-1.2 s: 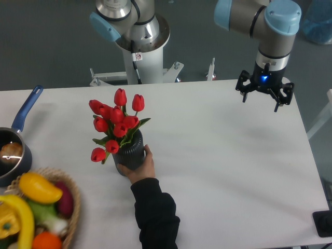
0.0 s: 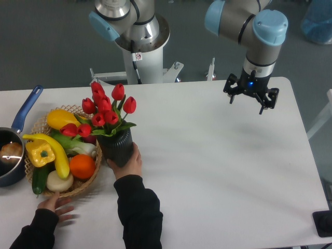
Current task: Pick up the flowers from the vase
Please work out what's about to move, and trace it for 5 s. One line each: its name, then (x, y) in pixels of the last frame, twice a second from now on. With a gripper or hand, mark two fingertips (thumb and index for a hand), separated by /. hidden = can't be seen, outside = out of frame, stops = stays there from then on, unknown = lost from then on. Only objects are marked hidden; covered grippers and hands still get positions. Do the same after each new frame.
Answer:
red tulip bouquet: (104, 116) (104, 116) (105, 116) (105, 116) (105, 116) (105, 116) (105, 116) (105, 116) (104, 116) (101, 118) (99, 121)
hand on the left: (58, 192)/(72, 200) (53, 197)/(61, 198) (48, 201)/(50, 197) (44, 205)/(40, 195) outside outside outside outside outside outside outside
hand on the right: (108, 160)/(134, 143) (100, 169)/(122, 155) (92, 178)/(109, 167) (85, 185)/(99, 177) outside outside outside outside outside outside outside
gripper: (259, 111)/(232, 102) (247, 115)/(220, 105) (198, 125)/(173, 110) (172, 128)/(148, 109) (161, 133)/(140, 112) (148, 132)/(129, 109) (137, 135)/(120, 111) (128, 134)/(111, 110) (119, 134)/(103, 109) (109, 130)/(103, 120) (108, 125)/(107, 123)

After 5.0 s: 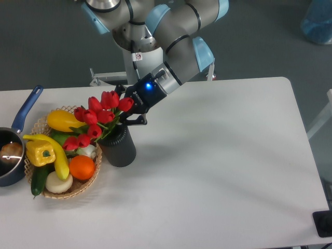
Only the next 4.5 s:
red tulip bouquet: (99, 121) (100, 116) (103, 108) (110, 94) (134, 75) (176, 55) (213, 49) (234, 77) (235, 115) (236, 132)
gripper: (108, 125)/(107, 123) (106, 123)/(106, 122) (107, 115)/(107, 114) (114, 102)/(113, 101) (128, 86)/(127, 85) (174, 70)/(173, 69) (204, 45)/(203, 44) (235, 90)/(234, 89) (240, 106)/(238, 105) (242, 120)/(241, 119)

